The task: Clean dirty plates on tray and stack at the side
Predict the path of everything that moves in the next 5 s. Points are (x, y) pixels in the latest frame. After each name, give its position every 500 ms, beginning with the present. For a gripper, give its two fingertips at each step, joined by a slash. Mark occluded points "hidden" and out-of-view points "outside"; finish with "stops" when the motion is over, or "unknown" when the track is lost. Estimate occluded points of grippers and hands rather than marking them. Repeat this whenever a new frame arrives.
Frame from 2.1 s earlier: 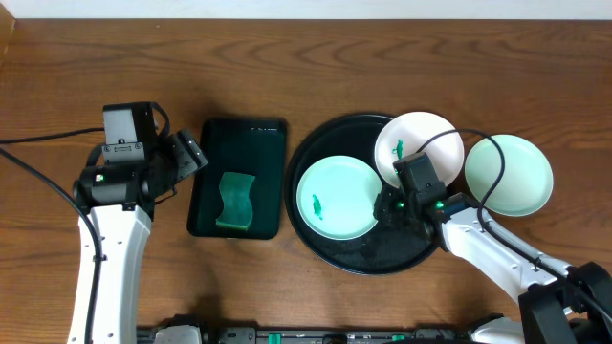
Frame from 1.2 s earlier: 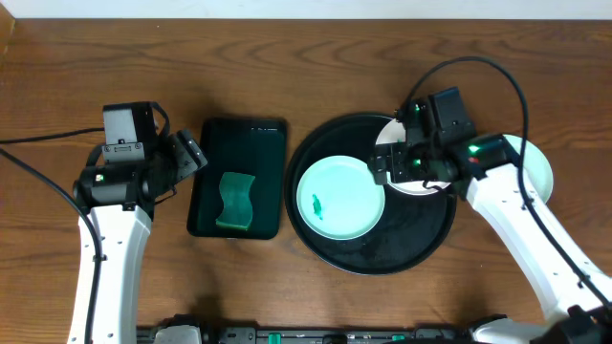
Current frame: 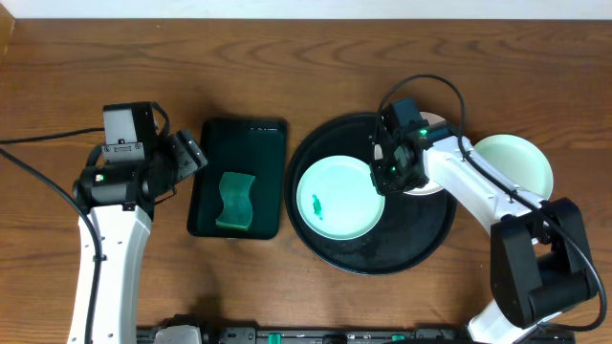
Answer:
robot's left gripper: (158, 170)/(194, 148) (158, 170)/(194, 148) (158, 170)/(194, 148) (158, 170)/(194, 148) (158, 170)/(194, 148) (177, 189)/(213, 167) (209, 195)/(233, 183) (219, 196)/(243, 189) (222, 193)/(242, 188) stops

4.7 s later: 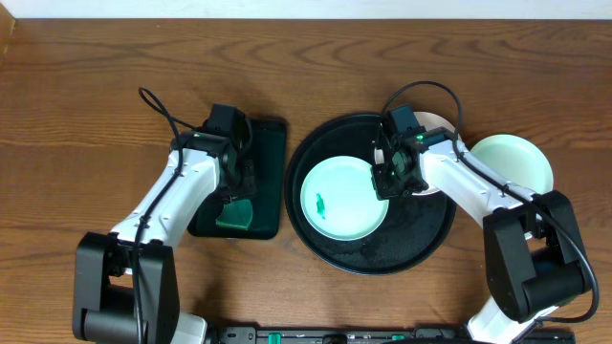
green sponge: (236, 201) (236, 201) (236, 201) (236, 202) (232, 188) (227, 170) (219, 150) (219, 156) (238, 165) (255, 176) (264, 187)
robot's left gripper: (228, 193)/(248, 191) (225, 196)/(245, 193) (225, 199)/(245, 196) (232, 199)/(240, 198) (235, 185)/(237, 185) (225, 153)/(227, 152) (210, 144)/(213, 144) (215, 151)/(217, 151) (237, 159)/(240, 159) (254, 165)/(256, 165) (260, 180)/(262, 180)

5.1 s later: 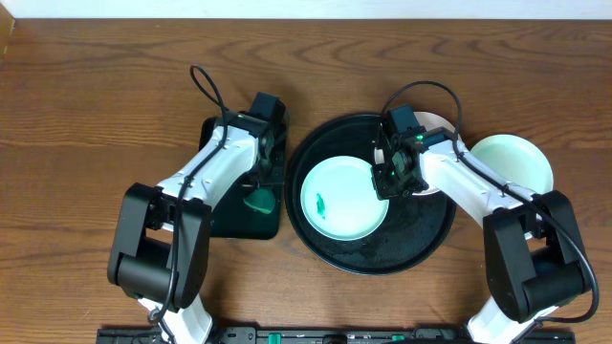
green sponge: (265, 189) (274, 192) (268, 183) (248, 160) (242, 157) (243, 157) (247, 162) (252, 168) (254, 170) (254, 170) (257, 165)
robot's left gripper: (263, 183)/(265, 183) (273, 186)/(275, 186) (264, 174)/(266, 174) (232, 146)/(235, 146) (222, 145)/(225, 145) (222, 145)/(225, 145) (225, 152)/(227, 151) (237, 162)/(240, 162) (243, 164)/(245, 164) stops

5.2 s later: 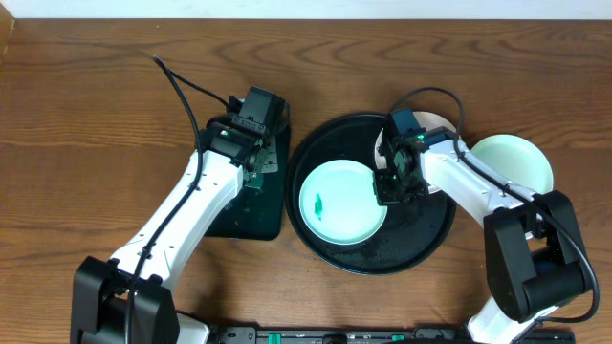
green sponge: (258, 162) (258, 162) (258, 163) (259, 161) (265, 141) (289, 155) (316, 178) (332, 192) (329, 195) stops
robot's left gripper: (246, 154)/(249, 154) (246, 154)/(249, 154) (246, 156)/(248, 156) (247, 152)/(250, 152) (252, 125)/(255, 125) (299, 149)/(301, 149) (331, 174)/(334, 174) (329, 180)/(331, 180) (321, 182)/(323, 183) (320, 190)/(322, 190) (323, 192)/(326, 192)

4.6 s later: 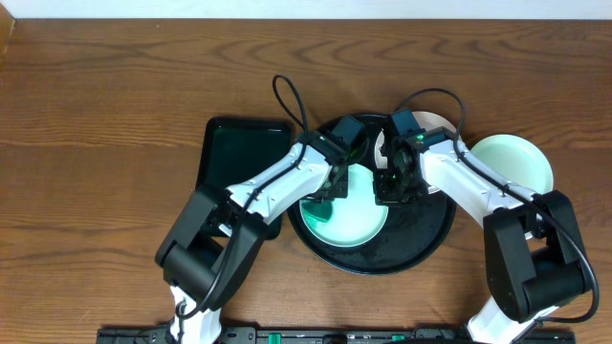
green sponge: (326, 199) (327, 199) (328, 198) (333, 197) (340, 197) (331, 205) (330, 208) (330, 208) (333, 202) (320, 191) (317, 192)
robot's left gripper: (320, 191)/(322, 191) (324, 192)/(326, 192) (327, 193)/(329, 193) (342, 192)/(344, 192) (344, 191)/(346, 191) (328, 198)/(330, 198) (329, 201)/(331, 201) (330, 201)/(332, 201) (336, 199)/(338, 198) (318, 181)/(320, 181) (319, 186)/(321, 186)

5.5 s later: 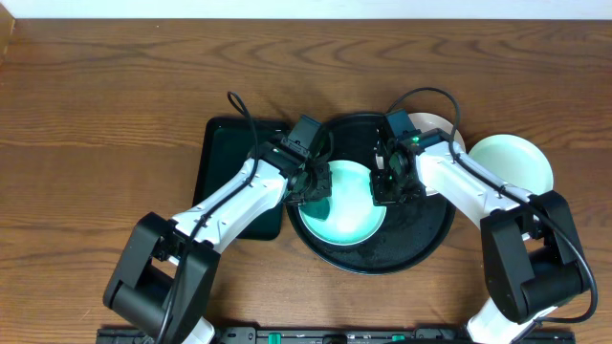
green sponge: (317, 196) (316, 196) (316, 196) (316, 196) (317, 195) (321, 191) (336, 183) (345, 194) (338, 200) stops
robot's left gripper: (317, 189)/(319, 189) (317, 190)/(319, 189) (317, 190)/(319, 189) (317, 190)/(319, 189) (317, 189)/(319, 189) (319, 188)/(321, 188) (344, 181)/(347, 181) (344, 185)/(347, 186) (333, 194)/(335, 194) stops

